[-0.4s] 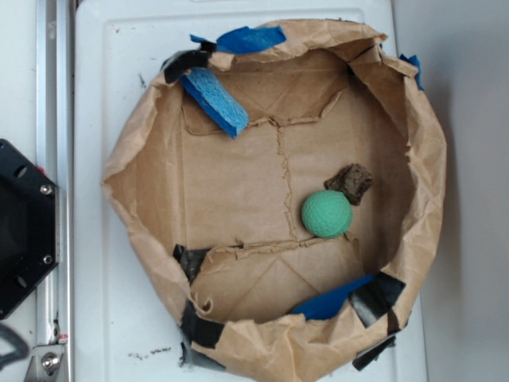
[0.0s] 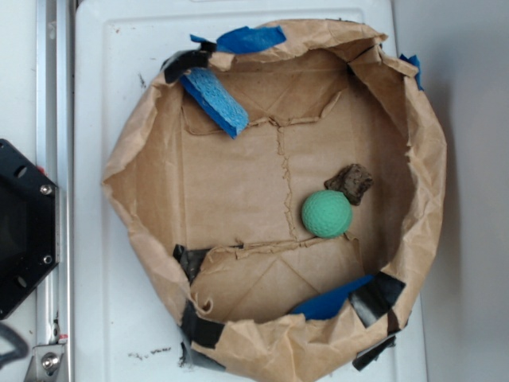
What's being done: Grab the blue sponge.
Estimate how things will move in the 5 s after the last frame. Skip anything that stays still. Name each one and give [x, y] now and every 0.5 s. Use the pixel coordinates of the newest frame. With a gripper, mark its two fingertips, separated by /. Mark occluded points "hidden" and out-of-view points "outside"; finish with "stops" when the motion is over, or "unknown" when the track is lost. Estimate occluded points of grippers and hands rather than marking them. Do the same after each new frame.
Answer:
robot's right gripper: [39, 161]/[35, 289] [220, 152]/[185, 252] [220, 150]/[185, 249] [304, 139]/[253, 204] [273, 147]/[214, 192] [254, 136]/[194, 178] [254, 137]/[195, 179] [282, 124]/[225, 167] [283, 121]/[225, 163] [271, 109]/[216, 151] [262, 102]/[212, 144]

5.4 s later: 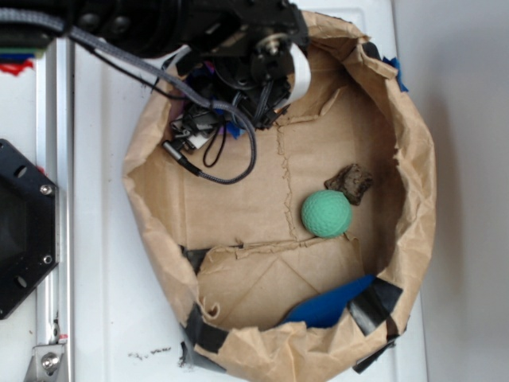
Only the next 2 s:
blue sponge: [213, 101] [213, 102] [213, 103] [230, 127] [247, 170]
robot's right gripper: [257, 108]/[215, 145] [241, 122]/[213, 144] [248, 121]/[217, 148] [274, 157]/[258, 199] [273, 198]/[270, 245]

